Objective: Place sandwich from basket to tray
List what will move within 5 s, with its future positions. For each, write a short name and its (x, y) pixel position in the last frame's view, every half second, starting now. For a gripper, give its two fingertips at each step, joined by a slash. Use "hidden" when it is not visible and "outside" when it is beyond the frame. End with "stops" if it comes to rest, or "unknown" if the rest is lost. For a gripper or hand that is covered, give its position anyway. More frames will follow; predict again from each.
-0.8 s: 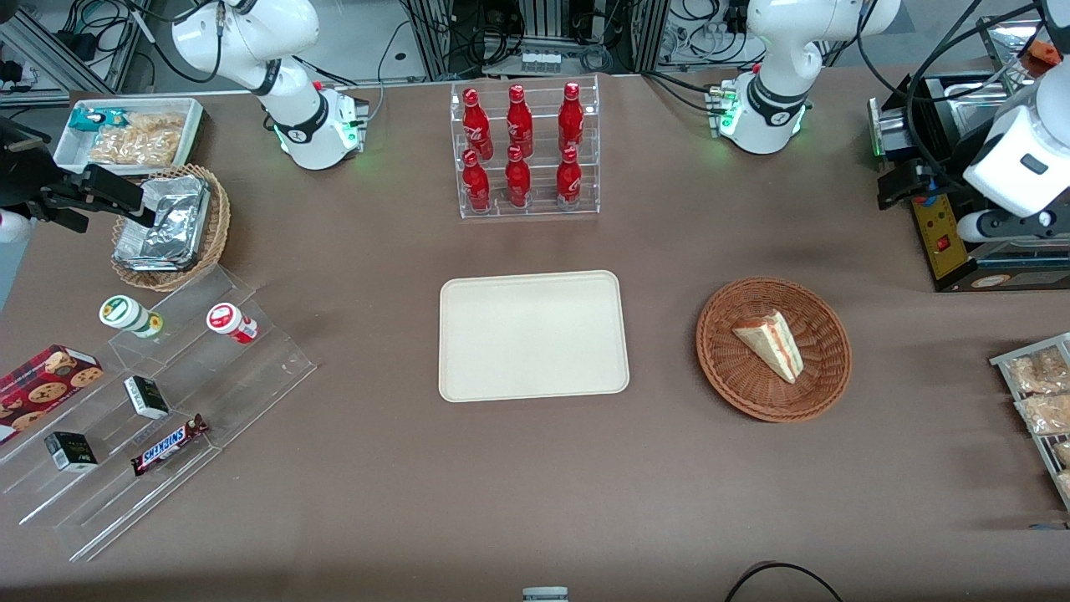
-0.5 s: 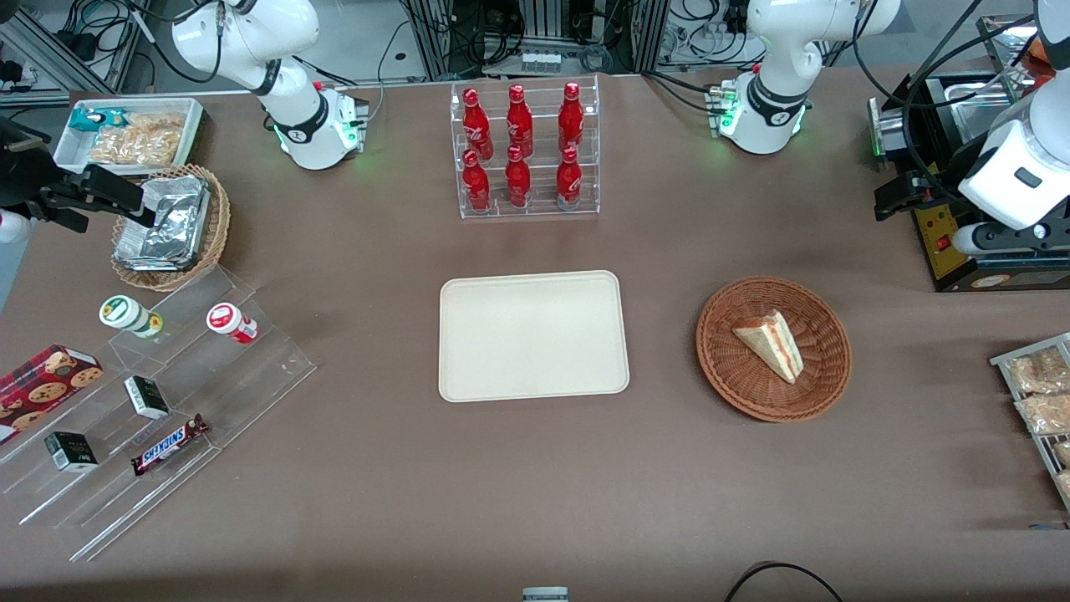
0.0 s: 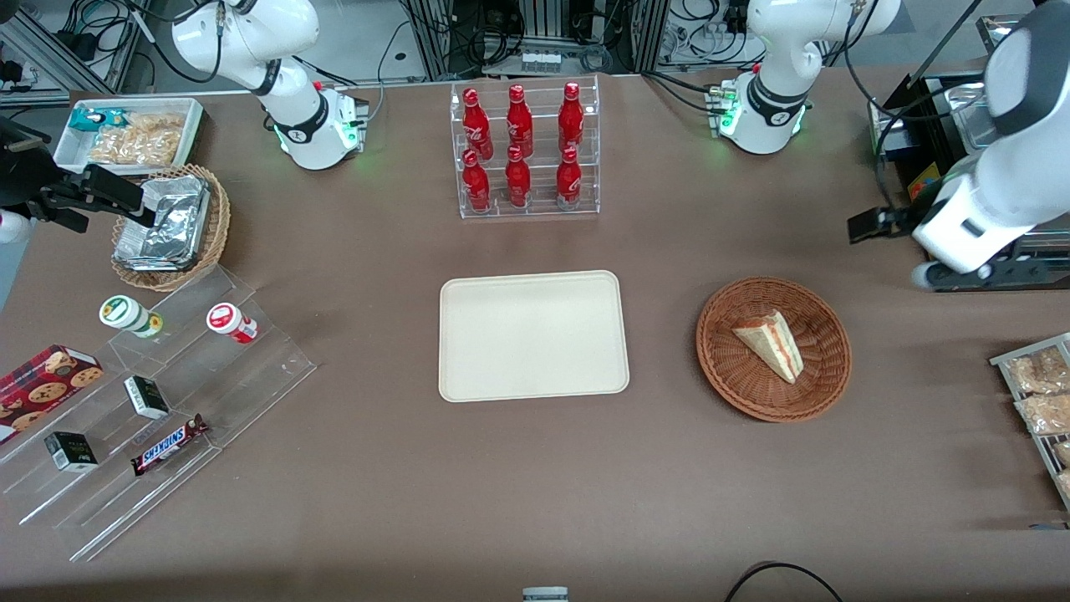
triangular sandwich: (771, 344) (771, 344) (771, 344) (771, 344) (771, 344) (771, 344) (775, 339) (779, 338) (698, 348) (616, 345) (564, 339)
gripper: (853, 239)/(916, 235) (809, 283)/(864, 282) (785, 314)/(836, 309) (757, 335)/(796, 312) (759, 344)/(786, 312) (756, 346)/(781, 315) (764, 332)/(771, 322) (773, 325)/(779, 319) (691, 320)/(698, 318) (605, 324)/(613, 323) (550, 316)/(557, 314)

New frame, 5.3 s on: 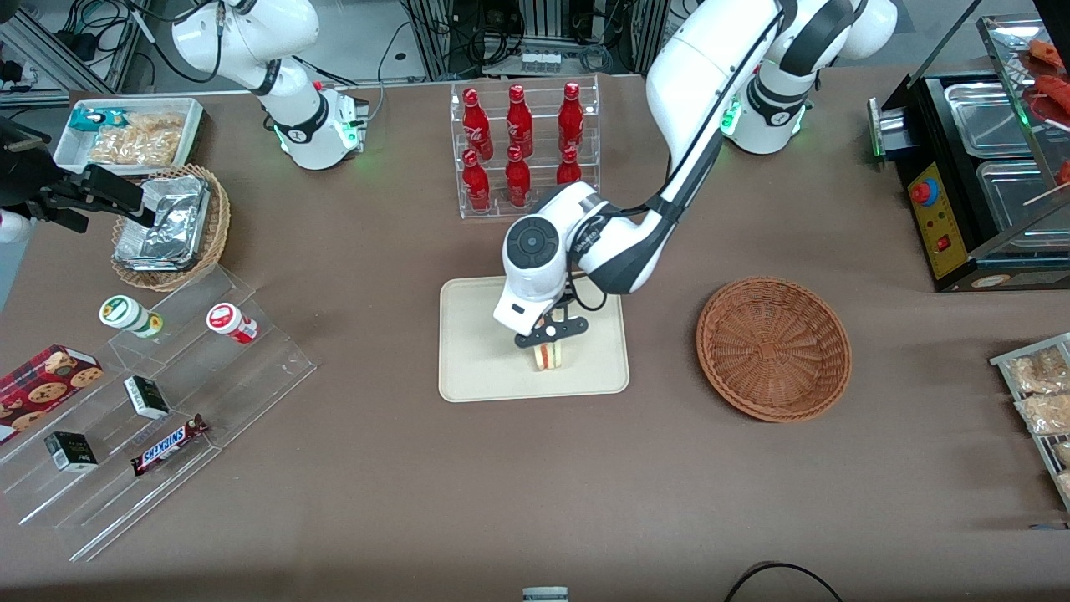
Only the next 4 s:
gripper: (539, 314)/(545, 312) (530, 313)/(540, 310) (507, 317)/(548, 307) (523, 305)/(571, 291) (592, 309)/(641, 286) (709, 319)/(762, 297) (792, 269)/(851, 255) (836, 218)/(900, 212) (878, 198)/(945, 191)

